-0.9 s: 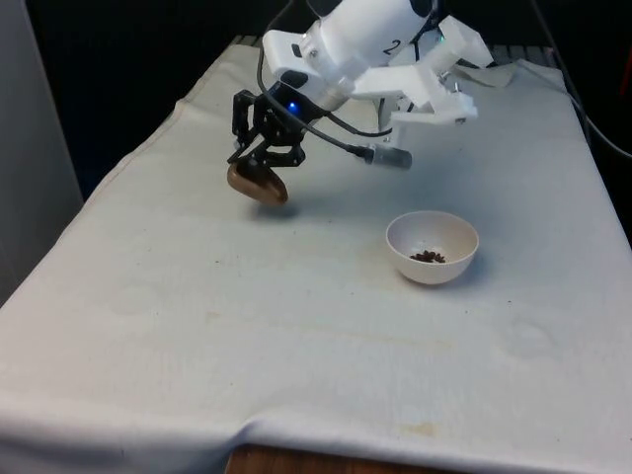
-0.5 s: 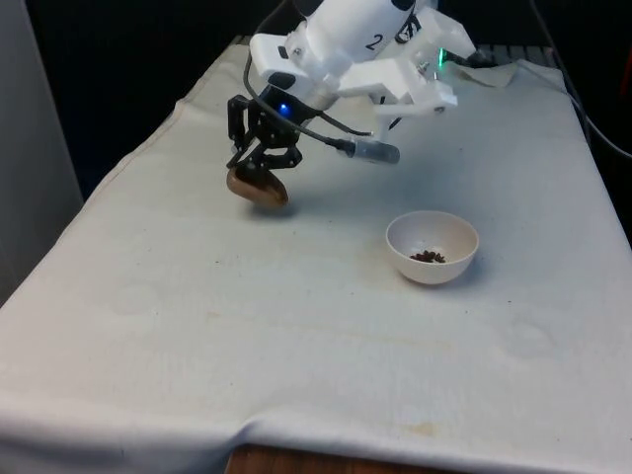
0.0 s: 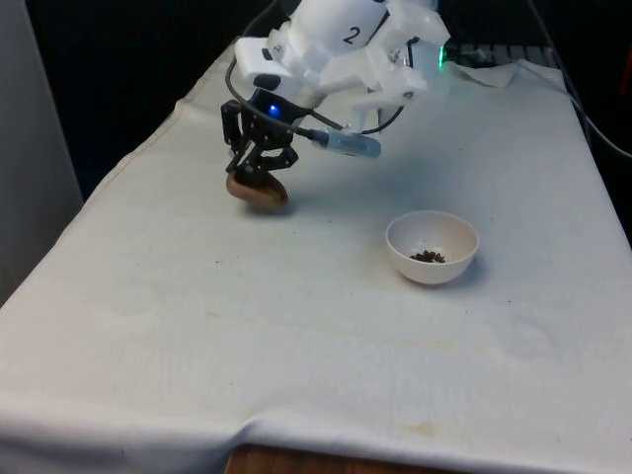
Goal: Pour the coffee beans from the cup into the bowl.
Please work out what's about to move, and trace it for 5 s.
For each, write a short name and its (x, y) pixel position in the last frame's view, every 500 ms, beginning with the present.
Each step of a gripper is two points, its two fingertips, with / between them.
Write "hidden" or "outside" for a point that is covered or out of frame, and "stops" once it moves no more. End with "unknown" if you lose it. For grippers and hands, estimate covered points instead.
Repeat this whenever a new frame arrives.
brown wooden cup: (258, 189) (257, 191) (255, 192) (263, 194) (269, 197) (272, 200) (275, 204) (274, 208) stops
black robot gripper: (228, 171)/(236, 178) (226, 175)/(235, 182) (225, 178)/(235, 186) (232, 184)/(243, 190) (238, 188)/(249, 194) (240, 194)/(252, 199) (243, 200)/(255, 205) (239, 199)/(259, 205) (221, 187)/(278, 203) (222, 177)/(278, 193) (222, 167)/(279, 183)

